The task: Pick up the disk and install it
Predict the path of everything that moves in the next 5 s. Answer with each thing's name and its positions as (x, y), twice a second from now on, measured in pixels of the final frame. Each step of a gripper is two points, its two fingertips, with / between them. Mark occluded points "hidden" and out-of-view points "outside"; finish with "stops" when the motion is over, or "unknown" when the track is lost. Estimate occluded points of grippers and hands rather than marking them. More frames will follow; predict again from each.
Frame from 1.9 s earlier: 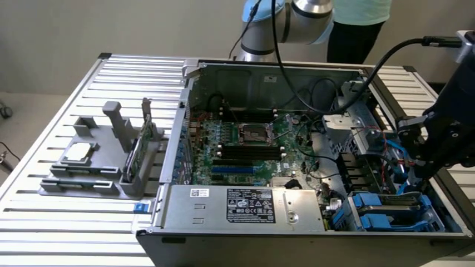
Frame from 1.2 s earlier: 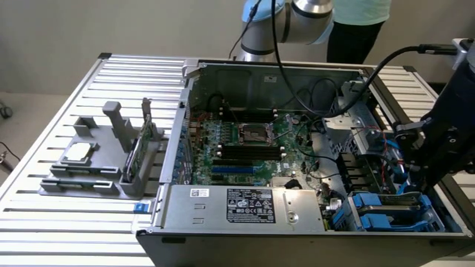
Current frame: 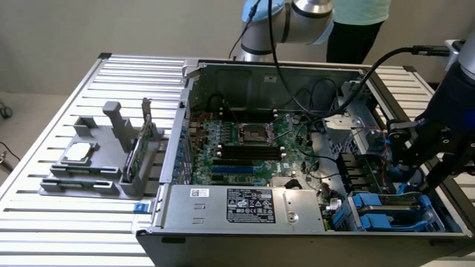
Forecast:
gripper: (426, 185)/(402, 181) (422, 185)/(398, 181) (426, 185)/(400, 181) (427, 182)/(401, 179) (427, 178)/(402, 174) (431, 177)/(405, 174) (431, 177)/(405, 174) (429, 178)/(404, 174) (427, 178)/(402, 175) (422, 178)/(397, 174) (417, 177)/(392, 174)

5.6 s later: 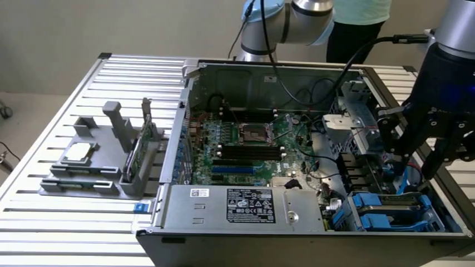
gripper: (420, 178)/(395, 174) (426, 180)/(400, 176) (429, 183)/(403, 180) (425, 181)/(400, 177) (426, 180)/(401, 176) (430, 183)/(404, 179) (430, 187)/(405, 182) (428, 192)/(403, 186) (425, 193)/(401, 188) (419, 193)/(407, 190) (420, 193)/(408, 190)

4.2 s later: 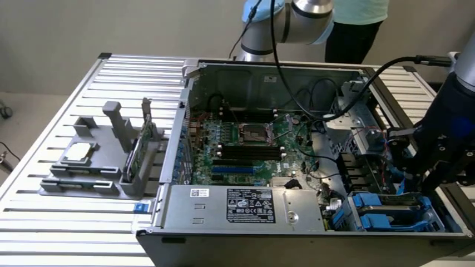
gripper: (422, 193)/(404, 189) (420, 193)/(407, 190) (420, 194)/(407, 190) (420, 193)/(407, 190) (422, 192)/(409, 189) (430, 191)/(417, 187) (430, 194)/(417, 190) (429, 195)/(416, 191) (426, 196)/(413, 190) (423, 196)/(411, 190) (421, 197)/(409, 190)

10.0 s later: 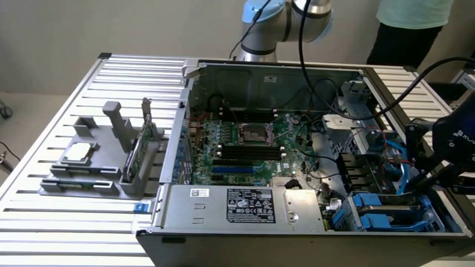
gripper: (412, 192)/(408, 189) (409, 192)/(405, 188) (411, 187)/(407, 184) (416, 187)/(411, 183) (416, 191)/(412, 188) (407, 193)/(403, 189) (400, 193)/(395, 190) stops

